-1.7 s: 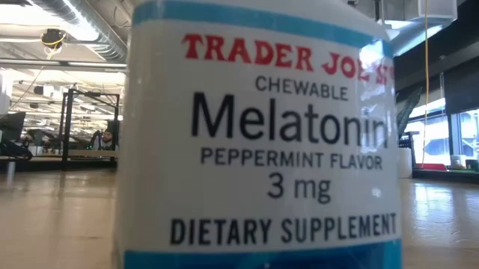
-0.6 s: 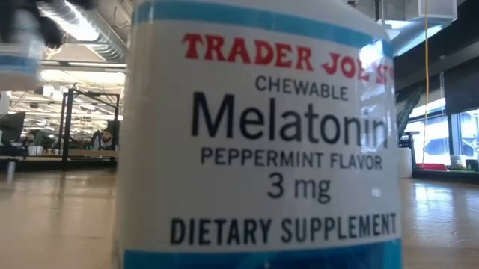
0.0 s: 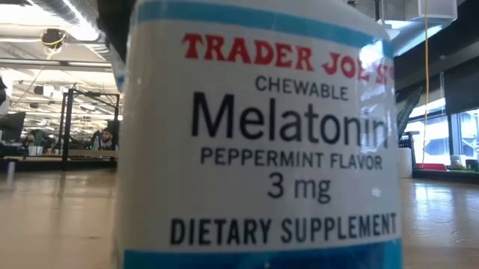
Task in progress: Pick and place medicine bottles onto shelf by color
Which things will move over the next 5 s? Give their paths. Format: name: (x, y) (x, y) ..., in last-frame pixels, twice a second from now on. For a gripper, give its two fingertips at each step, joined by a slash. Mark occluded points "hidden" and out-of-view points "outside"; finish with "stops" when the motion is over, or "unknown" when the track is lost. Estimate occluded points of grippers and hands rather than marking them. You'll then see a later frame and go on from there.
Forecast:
robot's left gripper: (132, 72)/(132, 67) (147, 111)/(145, 109) (155, 131)/(151, 131) (157, 131)/(153, 131) (157, 131)/(153, 131) (158, 131)/(153, 131) (155, 137)/(150, 137) (157, 138)/(151, 137) (159, 137)/(151, 137) (158, 129)/(151, 129) (141, 108)/(135, 105)
robot's right gripper: outside outside/(305, 8) (304, 9)/(308, 19) stops

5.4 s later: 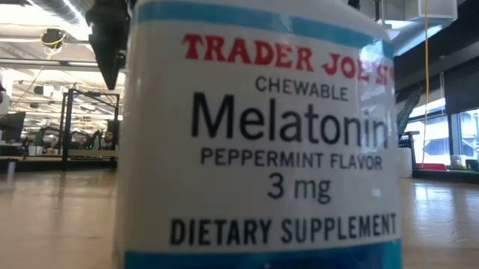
robot's left gripper: (113, 90)/(111, 81) (107, 71)/(104, 57) (107, 52)/(105, 30) (92, 45)/(83, 24) (83, 40)/(63, 17) (97, 40)/(74, 19) (101, 39)/(76, 19) (132, 32)/(120, 8) (137, 30)/(121, 3) stops
robot's right gripper: (304, 12)/(311, 21) (304, 12)/(311, 21) (303, 7)/(308, 18) outside outside/(381, 2) outside outside outside outside outside outside

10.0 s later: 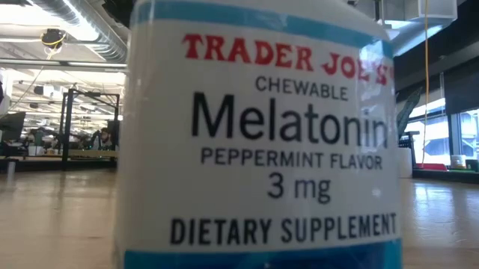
robot's left gripper: (138, 30)/(122, 3) (138, 30)/(122, 3) (138, 30)/(122, 3) (151, 13)/outside outside outside outside outside outside outside outside
robot's right gripper: outside outside outside outside outside outside (422, 127)/(419, 146) (335, 114)/(338, 129) (289, 69)/(292, 85) (266, 107)/(271, 118) (311, 150)/(314, 155)

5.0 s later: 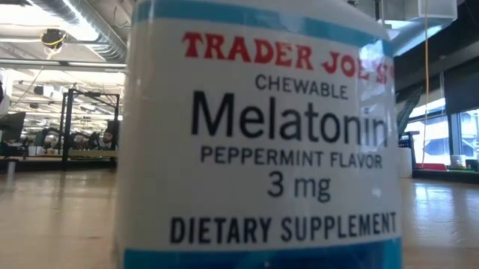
robot's left gripper: outside outside outside outside outside (206, 4)/outside (273, 59)/(268, 36) (304, 97)/(304, 82) (304, 104)/(306, 89) (305, 103)/(311, 84) (301, 121)/(312, 100)
robot's right gripper: (311, 150)/(314, 155) (309, 149)/(312, 154) (306, 152)/(309, 157) (307, 148)/(309, 155) (307, 68)/(308, 77) outside outside outside outside stops

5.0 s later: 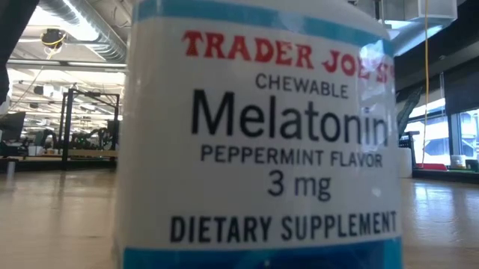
robot's left gripper: (303, 124)/(314, 103) (307, 144)/(320, 129) (305, 159)/(319, 147) (305, 157)/(323, 147) (310, 160)/(331, 150) (312, 160)/(329, 151) (317, 157)/(329, 149) (310, 153)/(322, 145) (287, 127)/(297, 119) (232, 97)/(239, 87) (183, 76)/(192, 68)

